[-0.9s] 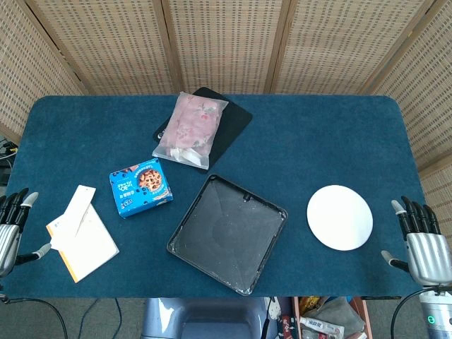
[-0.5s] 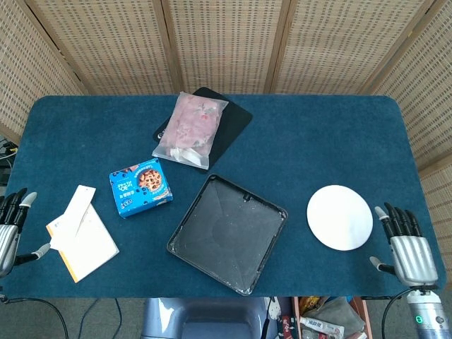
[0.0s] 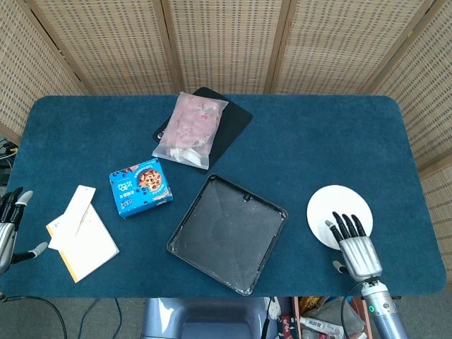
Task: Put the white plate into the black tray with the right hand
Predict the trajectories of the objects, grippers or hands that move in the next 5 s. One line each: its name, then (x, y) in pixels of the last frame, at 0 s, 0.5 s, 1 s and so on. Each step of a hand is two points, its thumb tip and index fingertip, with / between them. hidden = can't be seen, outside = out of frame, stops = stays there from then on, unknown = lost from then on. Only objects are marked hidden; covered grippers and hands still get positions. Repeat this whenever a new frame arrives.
white round plate: (340, 218) (340, 218) (341, 217) (342, 215) (345, 207) (350, 199) (319, 174) (236, 184) (218, 204) (216, 226) (219, 236)
right robot hand: (335, 263)/(327, 222) (330, 252)/(323, 218) (326, 247)/(320, 217) (327, 244)/(320, 217) (335, 227)/(330, 215) (344, 211)/(342, 206) (317, 185)/(313, 175) (237, 188)/(230, 180) (222, 204)/(214, 196) (236, 233)/(215, 207) (270, 251)/(235, 218)

